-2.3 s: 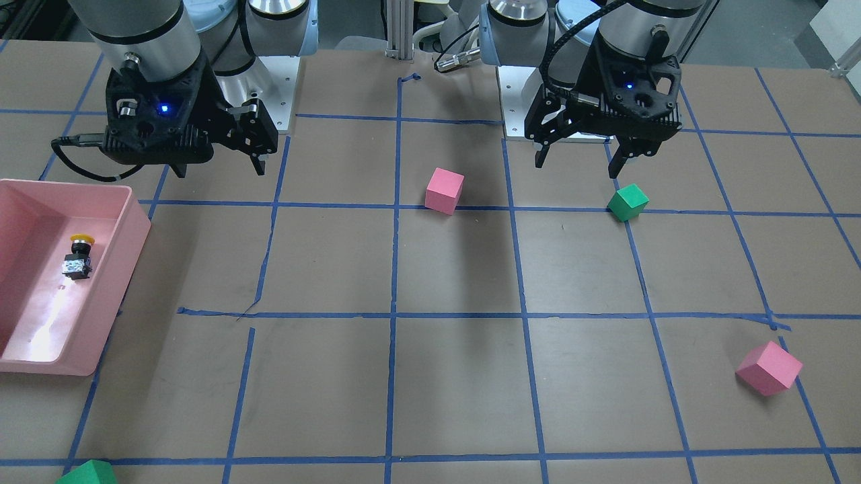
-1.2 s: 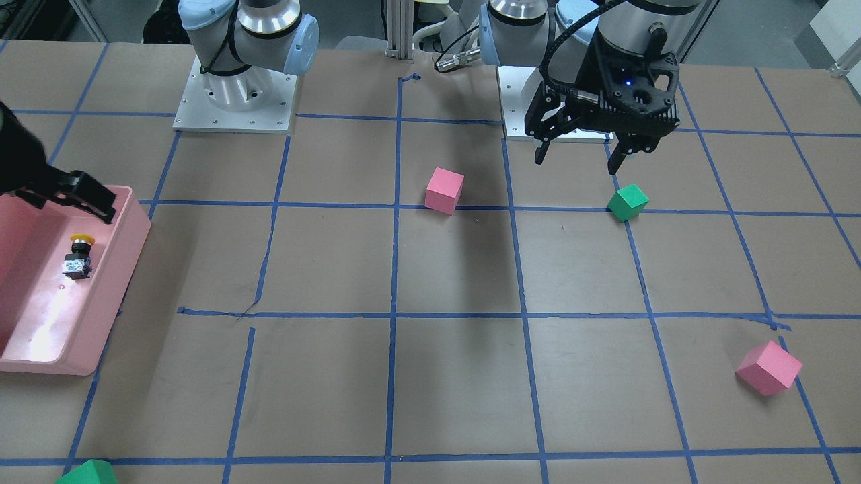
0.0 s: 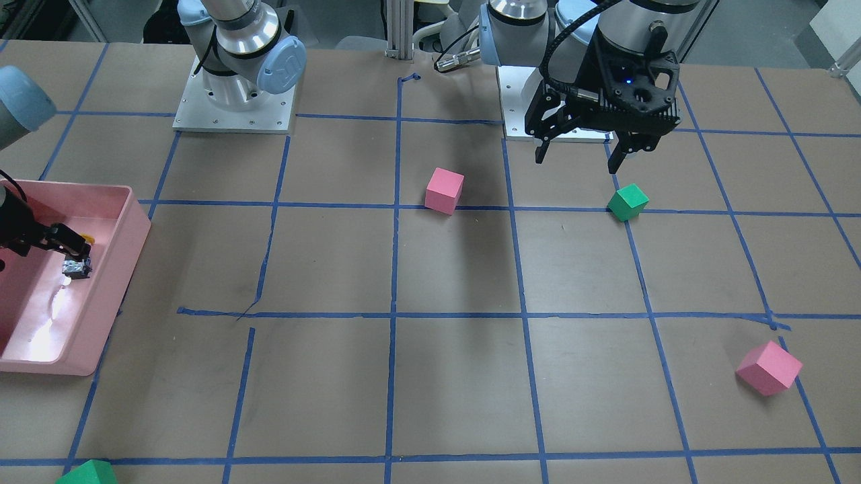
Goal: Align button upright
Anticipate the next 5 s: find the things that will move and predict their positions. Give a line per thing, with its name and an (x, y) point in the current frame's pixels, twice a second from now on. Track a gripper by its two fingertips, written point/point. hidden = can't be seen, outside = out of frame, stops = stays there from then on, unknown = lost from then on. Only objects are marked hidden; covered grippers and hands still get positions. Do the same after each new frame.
robot's right gripper: (79, 258)/(29, 252) (86, 263)/(36, 260) (90, 266)/(40, 265) (89, 270)/(38, 272) (90, 268)/(40, 270) (93, 267)/(43, 270) (98, 263)/(48, 266) (104, 260)/(57, 263) (95, 258)/(65, 259) (77, 260)/(53, 260) (37, 262)/(9, 263)

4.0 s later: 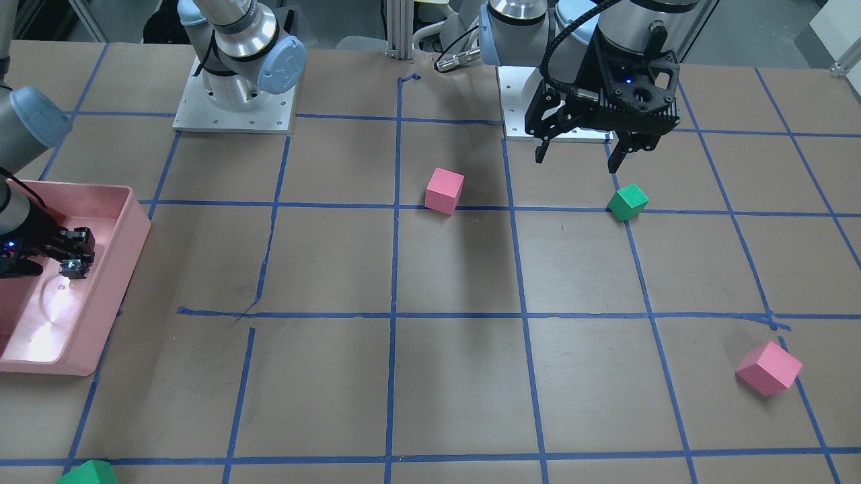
yellow-capped black push button: (75, 258) (77, 261) (79, 263) (128, 266) hidden hidden hidden hidden hidden hidden (409, 286)
robot's right gripper: (95, 258)/(65, 259) (77, 260)/(53, 260) (37, 262)/(9, 263) (144, 262)/(114, 265) (349, 263)/(323, 267) (416, 281)/(392, 284) (420, 282)/(398, 285) (418, 281)/(397, 284) stops

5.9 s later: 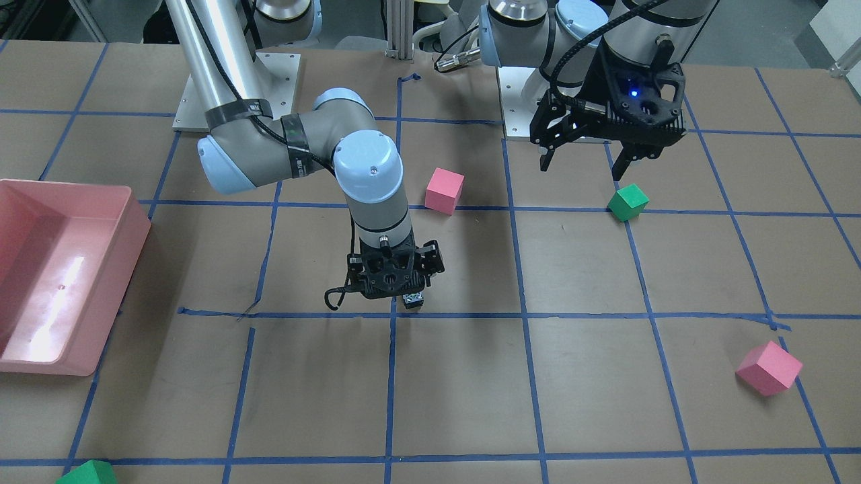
robot's left gripper: (613, 175)/(546, 167) (612, 178)/(546, 170) (593, 195)/(530, 187) (513, 204)/(456, 205) (475, 225)/(428, 238) (438, 248)/(394, 260) (438, 267)/(397, 278) (426, 278)/(384, 285) (425, 276)/(383, 281) (428, 274)/(392, 279) (418, 277)/(397, 280)
robot's right gripper: (425, 283)/(376, 290) (354, 272)/(298, 273) (276, 242)/(210, 237) (245, 219)/(173, 212) stops

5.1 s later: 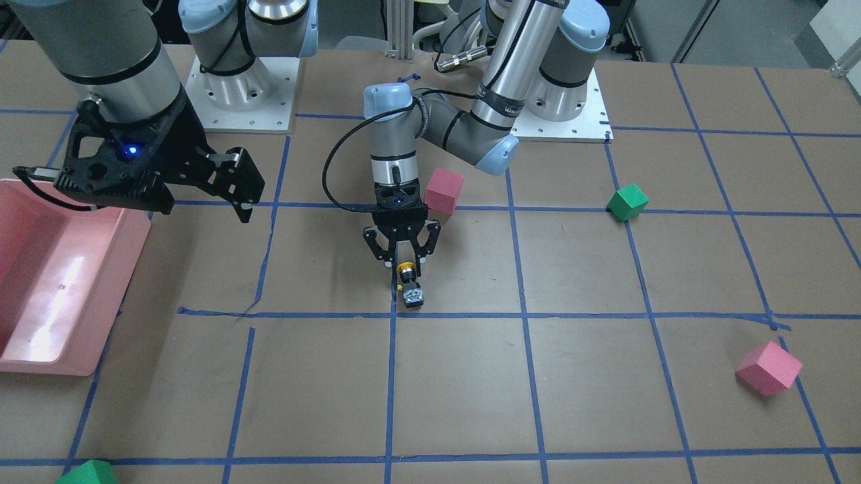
yellow-capped black push button: (409, 285) (418, 285) (427, 285) (418, 286) (404, 287) (396, 291) (393, 296) stops
robot's left gripper: (418, 277)/(398, 280) (431, 287)/(410, 290) (437, 276)/(416, 283) (407, 260)/(393, 275) (398, 268)/(387, 285) (396, 279)/(386, 295) (392, 283)/(381, 299) (395, 283)/(381, 306) (429, 293)/(403, 330) (499, 268)/(452, 283) (562, 231)/(503, 229)

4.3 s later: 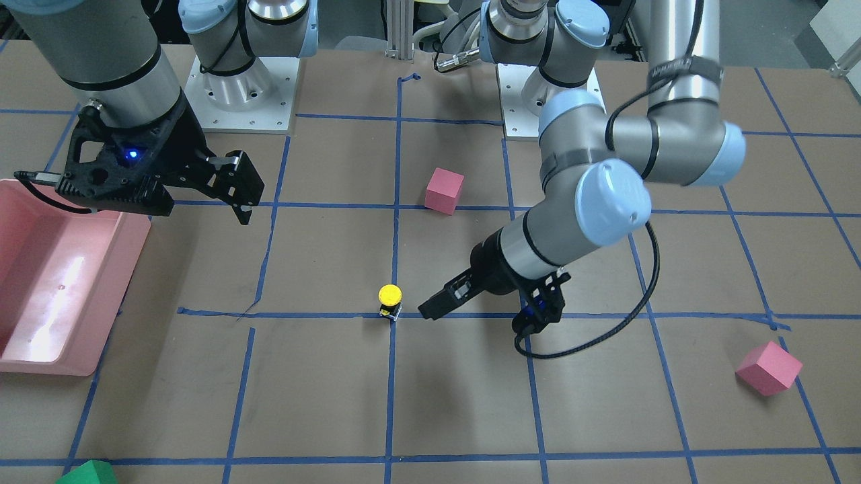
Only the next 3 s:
robot's left gripper: (459, 286)/(424, 314) (545, 247)/(489, 249) (579, 201)/(516, 199) (590, 202)/(524, 199) stops

